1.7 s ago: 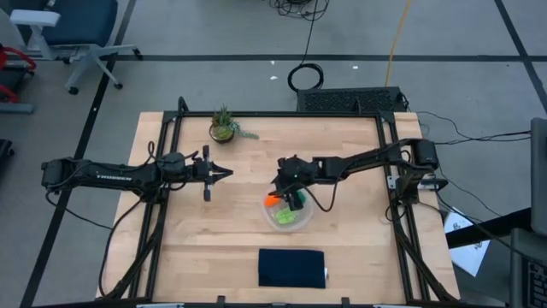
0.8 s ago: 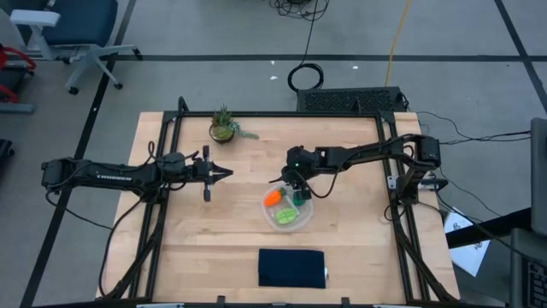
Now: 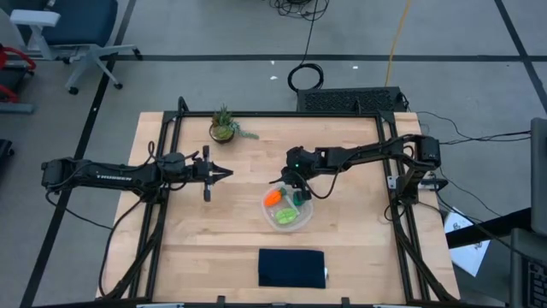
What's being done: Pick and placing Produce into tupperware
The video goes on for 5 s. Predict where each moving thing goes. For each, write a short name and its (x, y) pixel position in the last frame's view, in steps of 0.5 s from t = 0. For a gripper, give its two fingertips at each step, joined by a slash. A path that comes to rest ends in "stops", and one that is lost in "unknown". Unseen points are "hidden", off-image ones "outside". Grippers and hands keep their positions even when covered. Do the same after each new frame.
clear plastic container: (287, 208) (286, 208) (281, 206) stops
light green toy vegetable: (285, 216) (283, 217) (276, 214) (271, 209) stops
robot's right gripper: (284, 182)/(284, 179) (284, 183)/(284, 182) (284, 181)/(284, 181) (286, 180)/(286, 180) (285, 181)/(285, 181) (283, 184)/(285, 179) (280, 184)/(282, 176) (282, 171)/(284, 163) (286, 170)/(286, 169) (287, 176)/(287, 176) (288, 178)/(288, 178)

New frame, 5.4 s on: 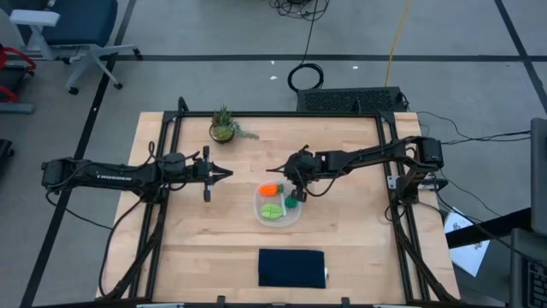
robot's left gripper: (233, 172)/(233, 174) (233, 172)/(233, 174) (233, 173)/(233, 174) (230, 176)/(230, 176) (220, 170)/(220, 170) (217, 175)/(217, 175) (212, 180)/(212, 180) (209, 181)/(209, 181) (211, 178)/(211, 178) (213, 183)/(213, 183) (215, 188)/(215, 188)
robot's right gripper: (289, 178)/(289, 178) (290, 182)/(290, 182) (288, 178)/(288, 178) (298, 174)/(298, 174) (327, 169)/(327, 169) (336, 165)/(336, 165) (345, 167)/(345, 167) (349, 171)/(349, 171) (352, 174)/(352, 174) (350, 178)/(350, 178) (348, 182)/(348, 182)

